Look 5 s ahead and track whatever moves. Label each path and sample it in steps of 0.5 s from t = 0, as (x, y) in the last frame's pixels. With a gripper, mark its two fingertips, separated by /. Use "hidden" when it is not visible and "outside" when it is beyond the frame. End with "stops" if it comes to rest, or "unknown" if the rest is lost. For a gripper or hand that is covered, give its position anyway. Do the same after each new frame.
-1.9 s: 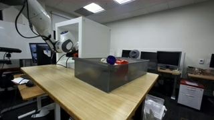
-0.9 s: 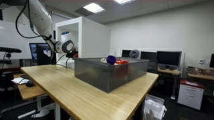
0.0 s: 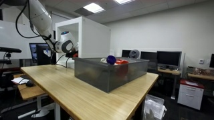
small round tin with blue label: hidden hidden hidden hidden hidden (71, 60) (69, 60) (68, 60) (67, 59) (66, 58) (66, 55)
gripper: (86, 61)/(80, 60) (86, 61)/(79, 61) (83, 61)/(77, 61) (81, 61)/(74, 61) (78, 61)/(71, 61) (76, 61)/(69, 61) (72, 61)/(65, 61) (71, 61)/(64, 61) (71, 61)/(63, 61) (71, 60)/(63, 60) (71, 57)/(63, 57)

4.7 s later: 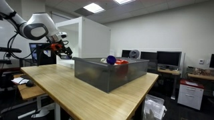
small round tin with blue label: (66, 57) (66, 54) (65, 50) (66, 46) (69, 42) (75, 42) (82, 45) (87, 55) (91, 58) (95, 61) (91, 65)
gripper: (71, 59)/(63, 59) (71, 56)/(63, 56) (70, 52)/(62, 52) (71, 48)/(62, 48) (74, 43)/(65, 44) (79, 42)/(72, 44) (86, 46)/(79, 48) (90, 57)/(85, 58) (95, 59)/(90, 59) (98, 62)/(93, 62) (100, 62)/(94, 62)

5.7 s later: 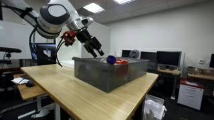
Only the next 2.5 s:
gripper: (102, 56)/(96, 57) (98, 42)/(92, 45) (91, 34)/(85, 39) (87, 30)/(82, 35) stops

